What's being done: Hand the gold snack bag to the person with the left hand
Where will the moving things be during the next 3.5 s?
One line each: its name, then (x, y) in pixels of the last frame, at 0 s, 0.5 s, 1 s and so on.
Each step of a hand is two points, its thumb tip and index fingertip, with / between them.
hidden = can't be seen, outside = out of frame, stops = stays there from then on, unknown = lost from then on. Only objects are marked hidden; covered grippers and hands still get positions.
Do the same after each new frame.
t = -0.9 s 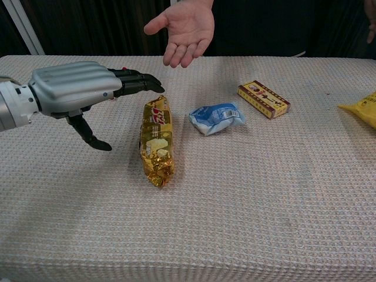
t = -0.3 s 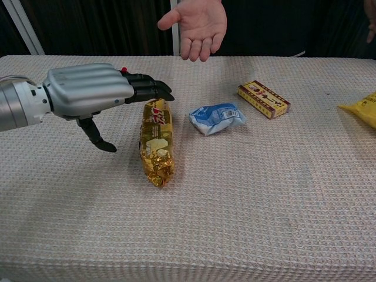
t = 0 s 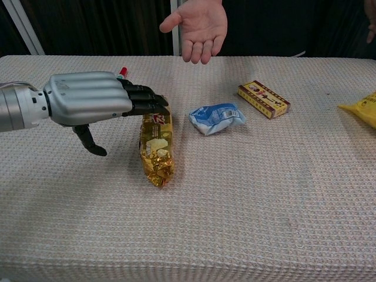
gold snack bag: (157, 141) (155, 141) (147, 136) (88, 83) (134, 16) (169, 10) (177, 17) (181, 20)
left robot hand: (106, 154)/(169, 113) (124, 158)/(173, 133) (126, 155)/(164, 135) (56, 105)/(108, 82) (114, 33)/(153, 15) (162, 31)/(185, 2) (154, 28)/(182, 1) outside
human hand on the left: (160, 29)/(186, 62) (161, 30)/(187, 62) (164, 33)/(188, 65) (161, 38)/(184, 69) (151, 37)/(173, 66) (143, 32)/(162, 59) (146, 30)/(168, 58) (148, 28)/(171, 57)

